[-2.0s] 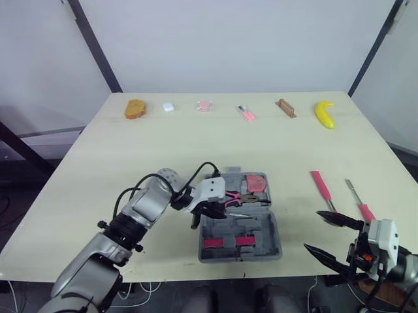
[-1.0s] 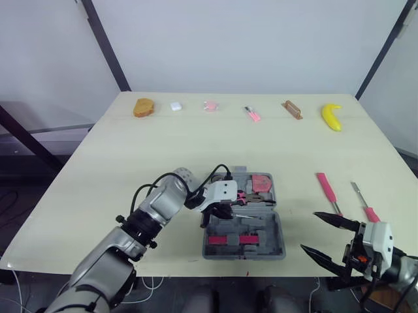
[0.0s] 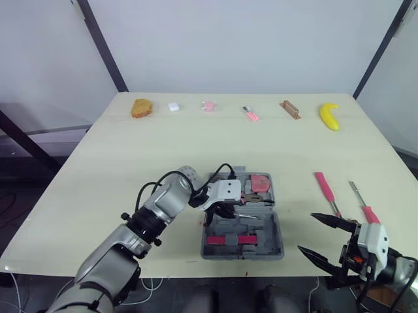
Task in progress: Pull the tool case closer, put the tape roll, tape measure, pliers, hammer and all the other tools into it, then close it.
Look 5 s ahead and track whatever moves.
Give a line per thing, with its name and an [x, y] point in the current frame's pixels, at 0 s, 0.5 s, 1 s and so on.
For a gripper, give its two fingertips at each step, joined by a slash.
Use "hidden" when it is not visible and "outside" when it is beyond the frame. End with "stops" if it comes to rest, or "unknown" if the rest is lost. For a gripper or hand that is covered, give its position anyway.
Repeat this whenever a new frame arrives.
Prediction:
left gripper: [235, 218]/[235, 211] [234, 216]/[235, 210] [235, 216]/[235, 210] [235, 215]/[236, 210] [235, 215]/[235, 210] [233, 216]/[233, 210] [234, 214]/[233, 207] [238, 207]/[238, 199] [236, 209]/[235, 204] [238, 216]/[236, 213] [238, 218]/[237, 215]
right gripper: [297, 245]/[310, 215] [295, 249]/[308, 217] [294, 249]/[307, 217] [293, 250]/[306, 218] [293, 250]/[305, 218] [292, 250]/[304, 218] [290, 249]/[303, 218] [288, 248]/[301, 217] [289, 246]/[301, 216] [290, 248]/[303, 217] [292, 247]/[305, 217]

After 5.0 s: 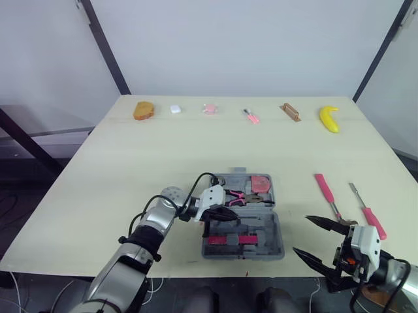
pink-handled hammer: [335, 204] [334, 203] [334, 203] [333, 203] [332, 202] [332, 202] [332, 201] [324, 199] [312, 195] [287, 204] [252, 222]
left gripper: [238, 218]/[237, 215] [212, 204]/[212, 199] [154, 232]/[146, 222] [144, 239]/[128, 224] [177, 221]/[168, 197] [192, 223]/[188, 192] [206, 225]/[209, 187] [209, 226]/[213, 186] [203, 227]/[206, 189] [185, 228]/[188, 192] [166, 237]/[172, 199]
right gripper: [292, 247]/[305, 217] [324, 231]/[344, 211] [382, 250]/[410, 240] outside [379, 239]/[404, 229] [358, 225]/[377, 219] [337, 211]/[350, 209] [323, 205]/[332, 202] [313, 203]/[319, 199] [294, 210]/[297, 204] [264, 225]/[266, 219]

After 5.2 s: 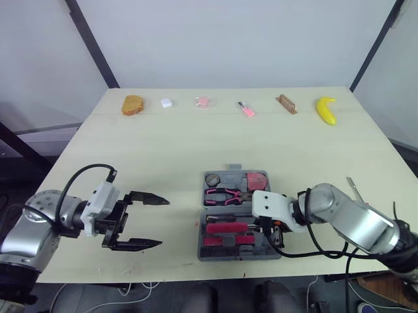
right gripper: [252, 229]/[254, 223] [246, 231]/[248, 225] [243, 231]/[245, 226] [241, 232]/[242, 227] [238, 233]/[240, 228] [239, 235]/[238, 225] [244, 234]/[244, 226] [249, 232]/[250, 226] [248, 228]/[249, 222] stops

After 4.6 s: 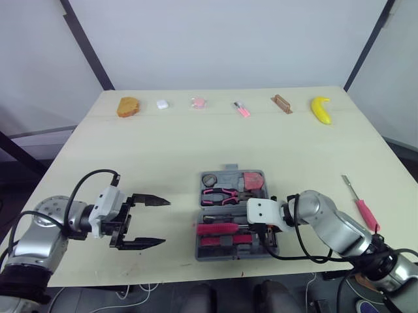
left gripper: [166, 241]/[171, 203] [165, 239]/[171, 203] [165, 239]/[170, 202] [165, 239]/[170, 202] [165, 239]/[170, 202] [167, 238]/[171, 202] [169, 236]/[171, 201] [171, 234]/[172, 201] [158, 220]/[147, 198] [138, 233]/[121, 218] [140, 226]/[124, 209]
right gripper: [248, 230]/[249, 224] [249, 228]/[251, 222] [246, 227]/[247, 221] [240, 225]/[241, 221] [233, 224]/[234, 220] [233, 218]/[234, 214] [235, 211]/[236, 207] [236, 204]/[238, 200] [317, 206]/[320, 203] [381, 240]/[389, 243] [386, 235]/[410, 233]

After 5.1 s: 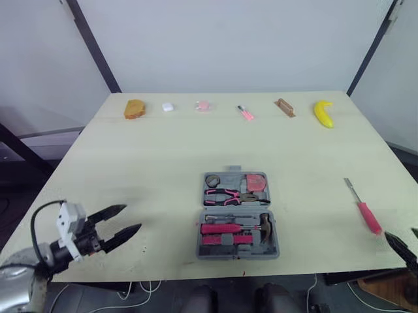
pink-handled screwdriver: [364, 208] [365, 208] [355, 210] [339, 214] [316, 219] [314, 223] [314, 224] [314, 223] [314, 223] [313, 221] [313, 214]
left gripper: [142, 224]/[127, 205] [176, 217]/[173, 187] [192, 215]/[194, 179] [195, 217]/[199, 180] [197, 222]/[203, 183] [197, 224]/[203, 184] [196, 223]/[202, 184] [197, 223]/[201, 183] [195, 224]/[199, 184] [195, 225]/[199, 185] [194, 229]/[199, 189]
right gripper: [384, 231]/[411, 228] [357, 210]/[382, 208] [340, 204]/[359, 202] [329, 209]/[341, 206] [308, 214]/[317, 210] [301, 212]/[316, 206] [301, 208]/[318, 193] [318, 231]/[305, 202] [327, 230]/[302, 213] [320, 226]/[300, 222] [314, 222]/[303, 218]

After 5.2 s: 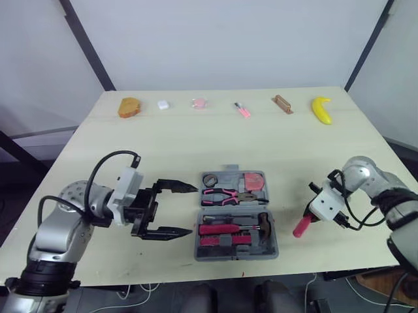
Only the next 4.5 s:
pink-handled screwdriver: [313, 211] [313, 209] [313, 220] [312, 219] [311, 218] [313, 218] [296, 226] [260, 241] [245, 248] [232, 249]
left gripper: [193, 231]/[199, 190] [193, 231]/[199, 190] [192, 230]/[199, 190] [185, 227]/[190, 188] [176, 224]/[179, 186] [174, 222]/[176, 185] [175, 229]/[179, 192] [172, 245]/[179, 205] [165, 252]/[174, 211] [160, 254]/[170, 213]
right gripper: [311, 220]/[304, 216] [304, 210]/[308, 201] [307, 215]/[315, 211] [299, 217]/[318, 210] [295, 216]/[318, 211] [303, 216]/[318, 213] [290, 227]/[297, 220] [257, 246]/[260, 236] [245, 252]/[246, 244] [234, 253]/[235, 245]

